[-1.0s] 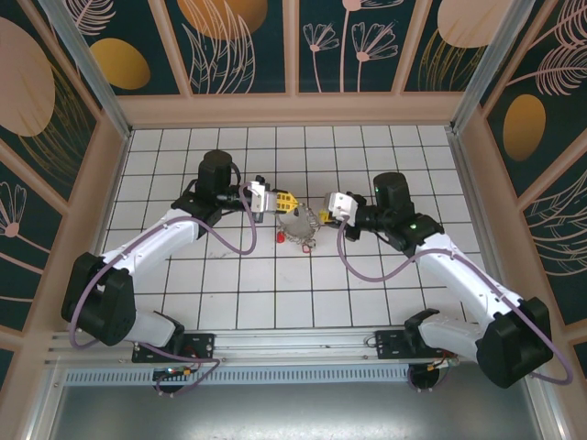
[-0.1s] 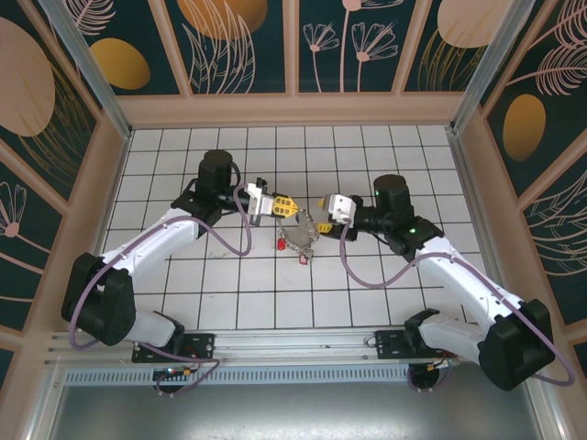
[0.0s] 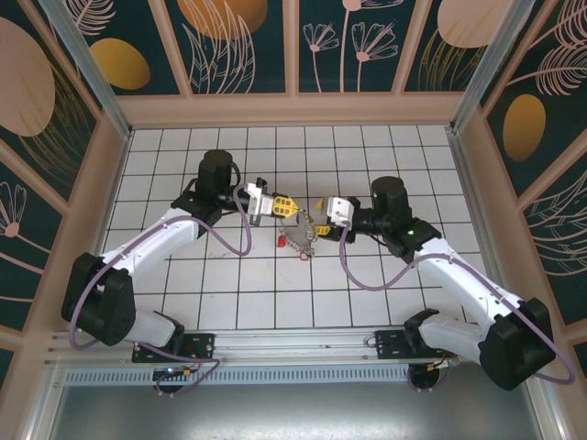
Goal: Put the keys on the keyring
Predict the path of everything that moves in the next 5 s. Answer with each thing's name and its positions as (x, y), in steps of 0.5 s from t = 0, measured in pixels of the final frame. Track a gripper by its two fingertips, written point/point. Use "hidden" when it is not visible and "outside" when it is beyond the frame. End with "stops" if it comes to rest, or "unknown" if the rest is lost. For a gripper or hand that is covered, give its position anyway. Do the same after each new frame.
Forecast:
metal keyring plate with keys: (297, 230) (299, 225) (298, 225) (302, 225) (305, 214) (308, 202) (312, 184) (305, 184) (254, 202) (240, 206) (265, 205)
key with yellow tag: (309, 234) (305, 223) (305, 217) (314, 214) hidden hidden hidden hidden (245, 191) (264, 193) (296, 196)
robot's left gripper: (296, 209)/(296, 210) (297, 207)/(297, 208) (298, 206)/(298, 207) (298, 204)/(297, 205) (296, 209)/(296, 210) (298, 196)/(298, 204) (265, 172)/(281, 203) (194, 148)/(229, 161) (142, 166)/(179, 159) (157, 172)/(191, 170) (180, 172)/(211, 173)
robot's right gripper: (313, 227)/(316, 210) (303, 234)/(305, 217) (302, 221)/(302, 219) (312, 215)/(312, 214) (317, 210)/(317, 208) (319, 192)/(319, 191) (322, 151)/(322, 149) (315, 150)/(315, 149) (254, 183)/(254, 182) (271, 178)/(271, 178) (313, 190)/(316, 187)

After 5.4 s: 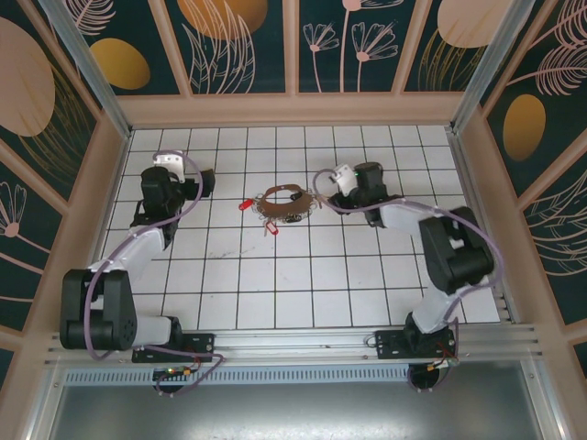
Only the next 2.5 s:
robot's left gripper: (174, 170)/(206, 171) (142, 179)/(179, 175) (152, 193)/(185, 187) (149, 197)/(183, 191) (155, 204)/(188, 198) (155, 203)/(187, 197)
robot's right gripper: (332, 198)/(346, 187) (390, 163)/(426, 157) (397, 186)/(429, 189) (400, 176)/(434, 178) (395, 204)/(426, 209) (398, 196)/(429, 201)

